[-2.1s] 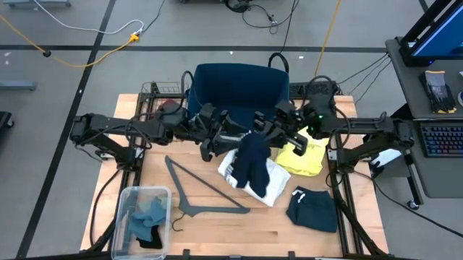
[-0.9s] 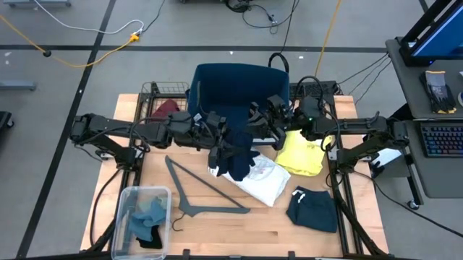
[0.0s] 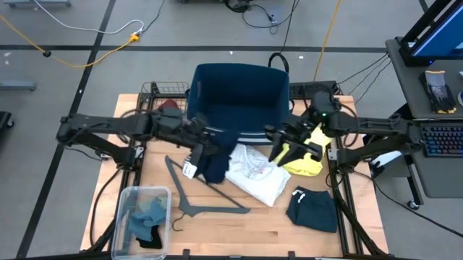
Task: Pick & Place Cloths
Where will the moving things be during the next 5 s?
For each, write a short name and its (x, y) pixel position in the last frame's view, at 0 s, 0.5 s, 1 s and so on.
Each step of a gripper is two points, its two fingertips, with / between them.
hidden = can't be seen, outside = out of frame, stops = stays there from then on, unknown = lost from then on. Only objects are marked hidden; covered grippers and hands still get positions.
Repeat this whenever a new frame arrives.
navy garment with white print: (215, 157) (187, 134) (167, 100) (163, 103) (158, 107) (158, 109) (160, 109) (165, 108) stops
robot's left gripper: (227, 148)/(227, 149) (197, 117)/(197, 117) (169, 85)/(170, 85) (153, 80)/(154, 81) (155, 84)/(156, 84) (157, 88)/(158, 89) (156, 90)/(160, 90) (154, 91)/(165, 93) (159, 93)/(171, 94) (164, 100)/(167, 101) (177, 104)/(177, 104)
robot's right gripper: (278, 165)/(270, 161) (295, 157)/(295, 157) (303, 140)/(303, 140) (300, 134)/(300, 134) (300, 133)/(300, 133) (301, 133)/(301, 133) (301, 133)/(301, 133) (301, 133)/(301, 133) (301, 133)/(301, 133) (301, 136)/(301, 136) (305, 147)/(305, 147)

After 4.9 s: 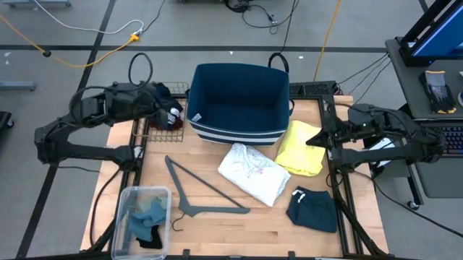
dark teal drawstring shorts: (313, 209) (313, 209) (313, 209) (313, 209) (313, 209) (313, 209) (313, 209) (311, 209) (306, 208) (302, 207) (279, 195)
robot's left gripper: (175, 102)/(175, 103) (189, 117)/(189, 117) (188, 132)/(188, 132) (177, 138)/(177, 138) (168, 137)/(168, 138) (168, 138)/(168, 139) (168, 137)/(168, 138) (168, 137)/(168, 138) (168, 136)/(168, 137) (173, 138)/(173, 139) (186, 138)/(186, 139)
robot's right gripper: (305, 144)/(305, 144) (303, 166)/(303, 166) (309, 195)/(309, 195) (310, 201)/(310, 201) (310, 202)/(308, 195) (315, 201)/(314, 190) (314, 199)/(314, 188) (316, 196)/(317, 191) (315, 199)/(315, 198) (305, 206)/(305, 205) (287, 196)/(286, 195)

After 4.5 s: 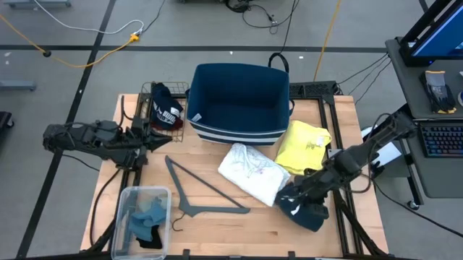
dark teal drawstring shorts: (302, 207) (279, 195) (257, 183) (235, 171) (235, 175) (235, 180) (235, 184) (233, 185) (231, 186) (214, 168) (184, 151)
robot's left gripper: (173, 138)/(173, 139) (186, 138)/(186, 139) (201, 146)/(200, 148) (218, 150)/(214, 163) (230, 153)/(227, 167) (232, 167)/(226, 181) (232, 179)/(222, 192) (229, 179)/(228, 181) (232, 182)/(231, 183) (215, 163)/(215, 163) (184, 142)/(184, 142)
robot's right gripper: (305, 206)/(305, 205) (287, 196)/(286, 195) (260, 170)/(259, 169) (241, 156)/(241, 155) (235, 152)/(235, 150) (227, 150)/(227, 149) (220, 152)/(220, 151) (220, 151)/(220, 150) (239, 159)/(238, 148) (272, 159)/(272, 147) (283, 145)/(283, 144)

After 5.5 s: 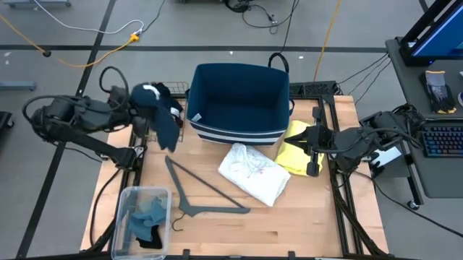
dark teal drawstring shorts: (157, 113) (145, 95) (145, 95) (147, 97) (158, 104) (165, 109) stops
robot's left gripper: (157, 107)/(157, 107) (143, 88)/(143, 88) (142, 87)/(142, 87) (144, 83)/(144, 83) (159, 88)/(159, 88) (164, 100)/(165, 100) (166, 105)/(169, 106) (161, 103)/(172, 104) (159, 98)/(168, 100) (162, 108)/(162, 108) (163, 108)/(163, 108)
robot's right gripper: (284, 140)/(284, 140) (287, 142)/(287, 142) (295, 160)/(295, 160) (297, 164)/(297, 164) (299, 166)/(299, 166) (299, 166)/(299, 166) (299, 165)/(299, 165) (299, 165)/(299, 165) (296, 157)/(296, 157) (293, 150)/(293, 150) (299, 147)/(299, 147)

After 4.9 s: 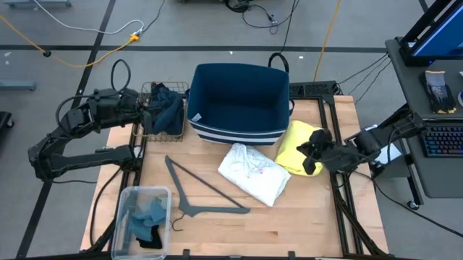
folded yellow shirt: (302, 149) (302, 149) (302, 149) (302, 149) (302, 149) (302, 149) (302, 149) (300, 152) (299, 154) (301, 158) (303, 159)
robot's right gripper: (296, 148)/(296, 148) (317, 150)/(317, 150) (316, 150)/(322, 149) (313, 149)/(324, 151) (314, 145)/(325, 147) (306, 152)/(317, 153) (307, 149)/(317, 151) (307, 162)/(316, 164) (310, 166)/(312, 167) (308, 169)/(309, 169) (306, 158)/(308, 159)

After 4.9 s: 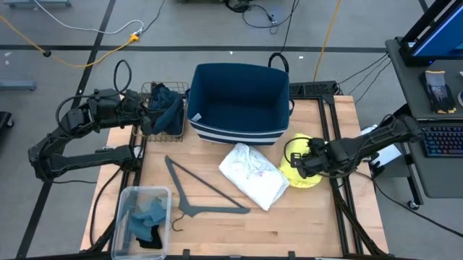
folded yellow shirt: (302, 161) (304, 152) (302, 141) (284, 118) (267, 94) (256, 95) (245, 95) (241, 102) (242, 108) (244, 112) (245, 114)
robot's right gripper: (306, 161)/(307, 161) (312, 148)/(313, 148) (308, 137)/(309, 136) (294, 111)/(295, 110) (270, 92)/(271, 91) (255, 83)/(255, 82) (250, 92)/(250, 91) (247, 102)/(247, 101) (248, 108)/(247, 107) stops

